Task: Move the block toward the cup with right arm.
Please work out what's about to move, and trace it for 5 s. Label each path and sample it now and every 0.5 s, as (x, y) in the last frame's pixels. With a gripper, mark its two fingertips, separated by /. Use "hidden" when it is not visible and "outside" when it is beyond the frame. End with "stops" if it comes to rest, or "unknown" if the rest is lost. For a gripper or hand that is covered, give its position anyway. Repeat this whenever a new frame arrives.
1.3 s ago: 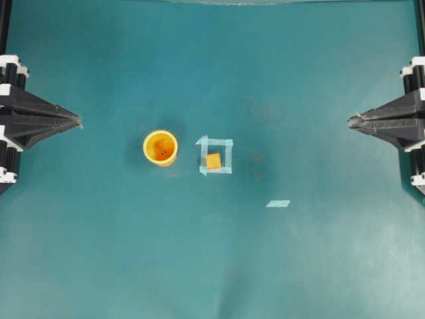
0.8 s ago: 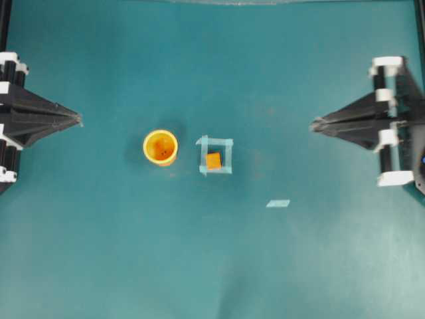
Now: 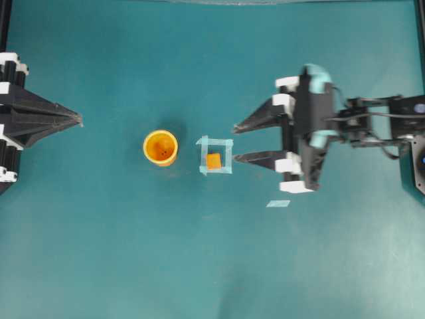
small orange block: (213, 161) (213, 161) (213, 161) (213, 161) hidden hidden hidden (150, 130) stops
right gripper: (233, 130)/(234, 158) (217, 129)/(217, 161) (211, 134)/(211, 169) (209, 140)/(209, 177) (209, 146)/(209, 179) (192, 148)/(192, 172) (162, 136)/(162, 155) (149, 121)/(148, 138) stops

